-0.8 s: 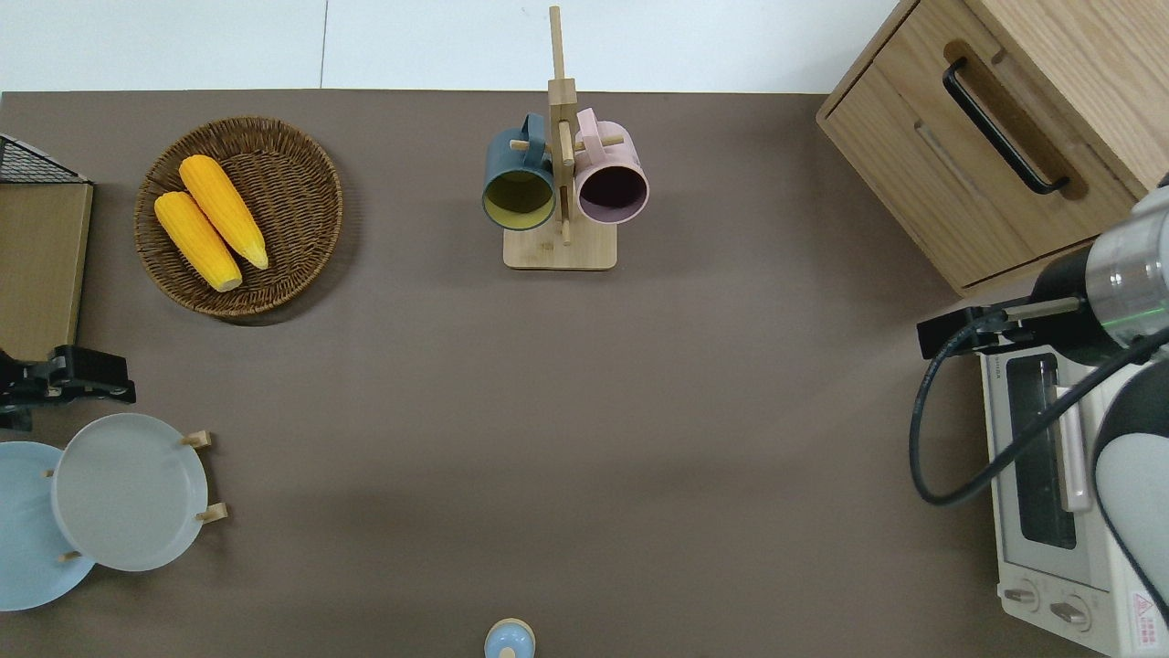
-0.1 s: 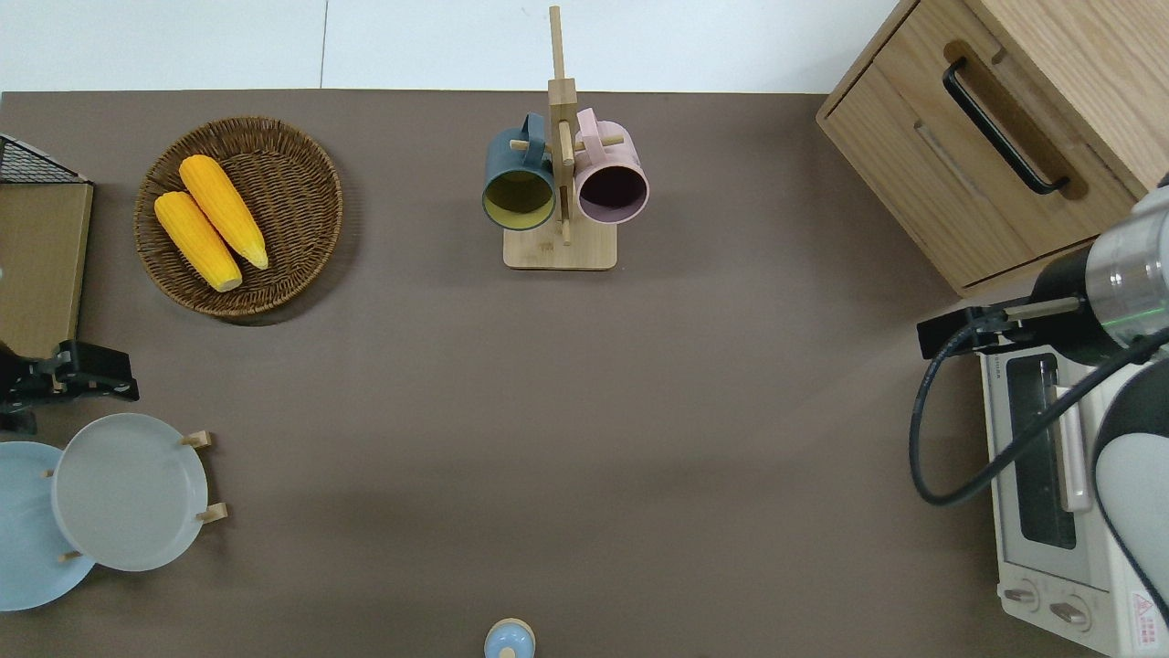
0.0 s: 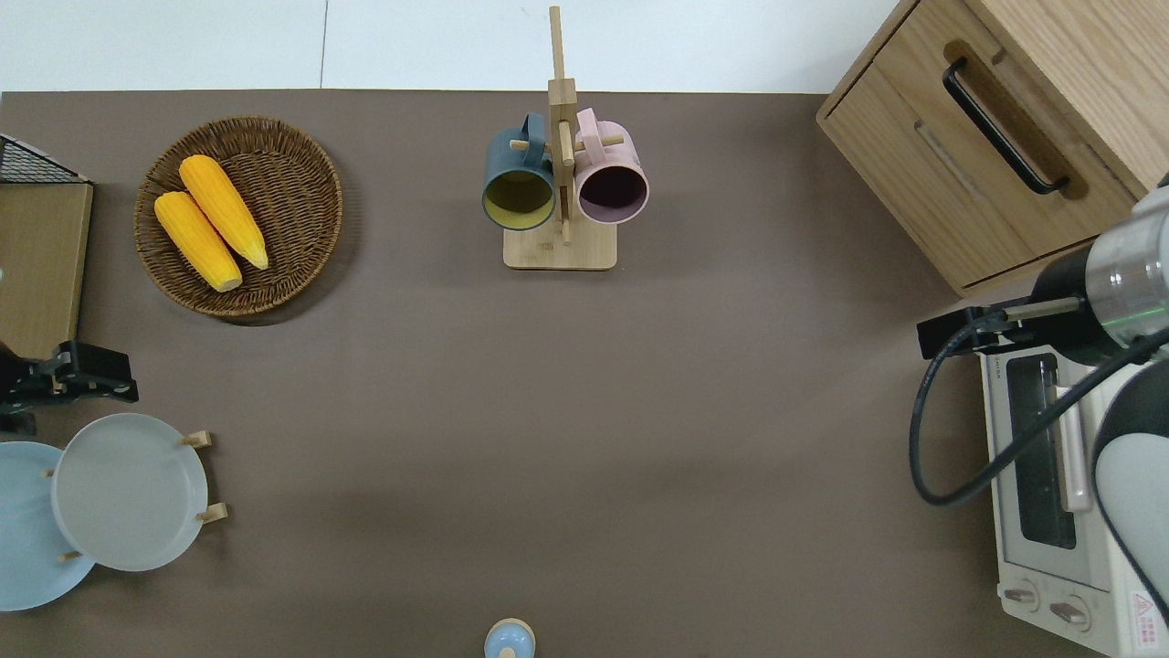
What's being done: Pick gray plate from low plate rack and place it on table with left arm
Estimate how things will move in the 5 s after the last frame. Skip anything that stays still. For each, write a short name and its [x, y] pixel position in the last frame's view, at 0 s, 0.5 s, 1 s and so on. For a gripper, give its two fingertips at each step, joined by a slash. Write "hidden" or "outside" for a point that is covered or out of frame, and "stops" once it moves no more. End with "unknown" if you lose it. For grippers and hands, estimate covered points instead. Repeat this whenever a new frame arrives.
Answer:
gray plate: [130, 492] [130, 492] [130, 491] [129, 489] [128, 487] [128, 486] [107, 475] [169, 469] [229, 457] [279, 449] [321, 451]
left gripper: [135, 384]/[137, 397] [117, 423]/[119, 435] [100, 459]/[103, 470] [95, 475]/[95, 485] [89, 490]/[87, 500] [86, 501]/[82, 510] [60, 494]/[57, 503] [122, 489]/[120, 499] [189, 480]/[187, 489] [241, 475]/[240, 484] [285, 480]/[283, 489]

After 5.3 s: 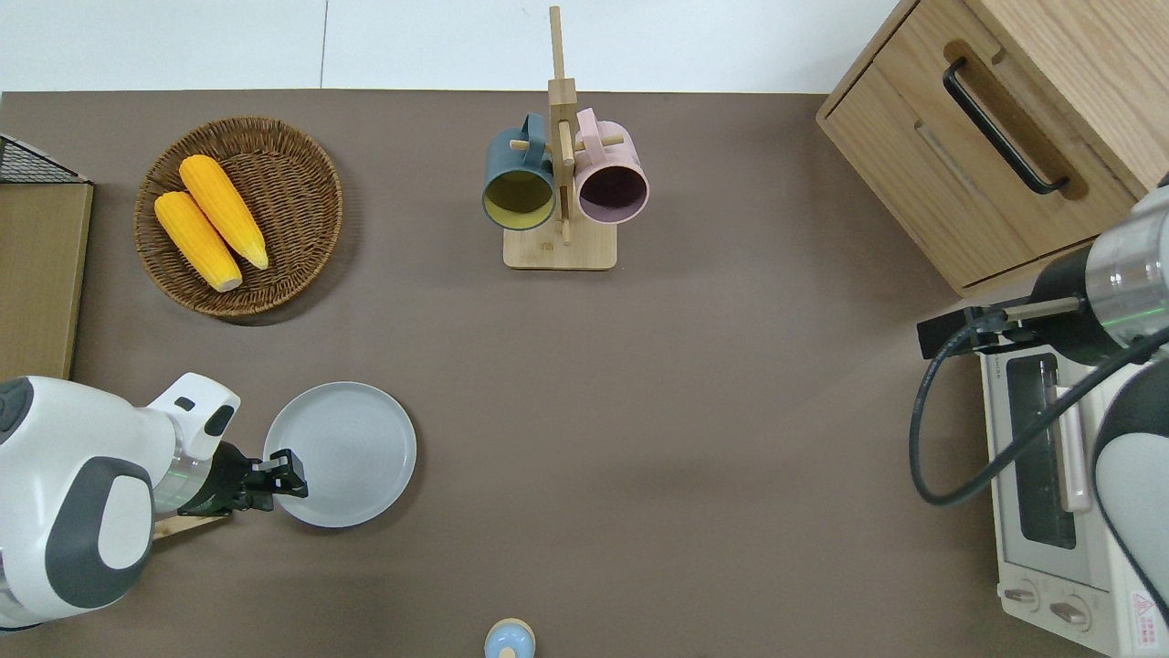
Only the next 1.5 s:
left gripper: [305, 486]/[303, 495] [317, 479]/[310, 487] [186, 418]/[188, 428] [120, 422]/[121, 435]

